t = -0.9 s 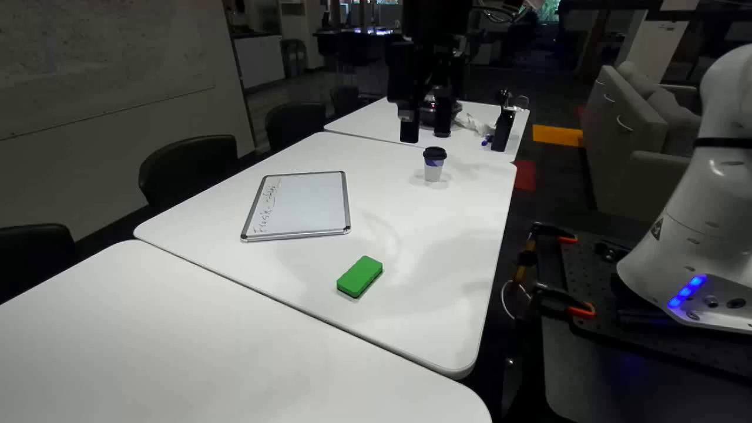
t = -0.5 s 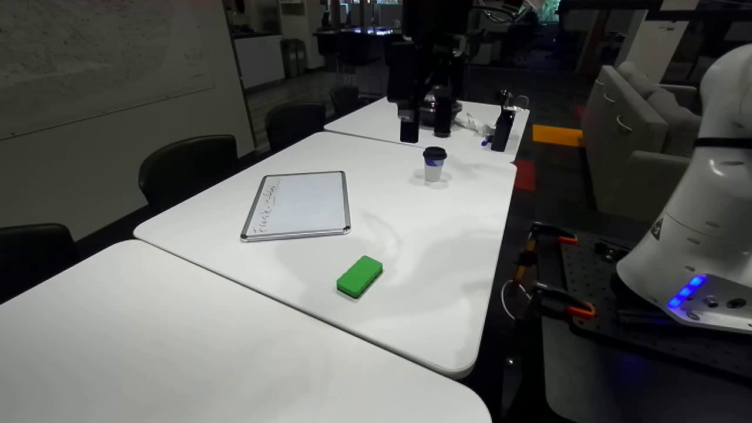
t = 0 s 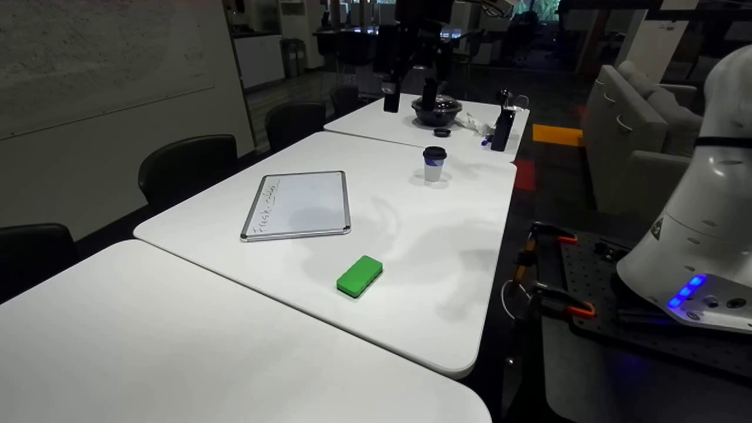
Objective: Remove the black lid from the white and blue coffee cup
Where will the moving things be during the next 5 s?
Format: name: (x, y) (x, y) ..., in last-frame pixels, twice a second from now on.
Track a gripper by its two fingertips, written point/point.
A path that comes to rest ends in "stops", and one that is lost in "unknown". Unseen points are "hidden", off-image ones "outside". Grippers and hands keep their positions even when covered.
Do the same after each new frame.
gripper: (424, 111)/(391, 113) (426, 82)/(395, 78) (444, 93)/(416, 94) (465, 100)/(438, 102) (463, 101)/(437, 104) (458, 113)/(436, 116) (455, 128)/(434, 133) (451, 133)/(431, 139) (449, 136)/(429, 142) (448, 142)/(428, 148) (445, 144)/(425, 151)

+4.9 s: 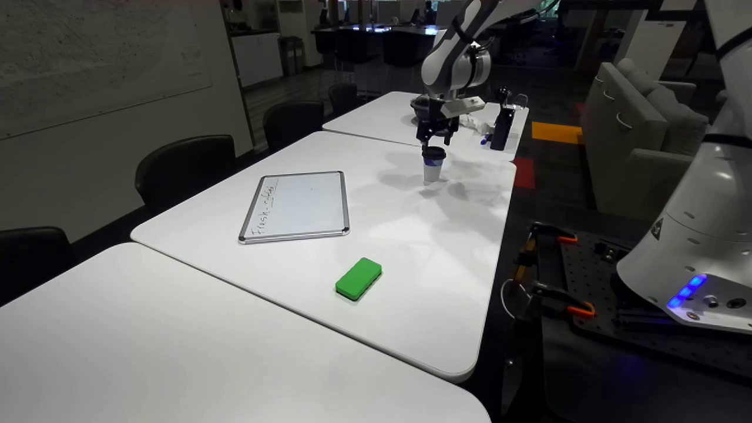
black cup lid: (434, 154) (434, 154) (432, 146) (430, 137) (428, 128) (414, 149) (399, 169) (408, 200) (414, 217) stops
gripper: (446, 144)/(426, 150) (443, 146)/(424, 153) (438, 149)/(425, 154) (439, 144)/(424, 149) (434, 125)/(419, 130) (415, 135)/(403, 144) (399, 163)/(394, 177) (404, 192)/(406, 207) (410, 210)/(415, 226) (408, 189)/(412, 206) (415, 139)/(411, 152)

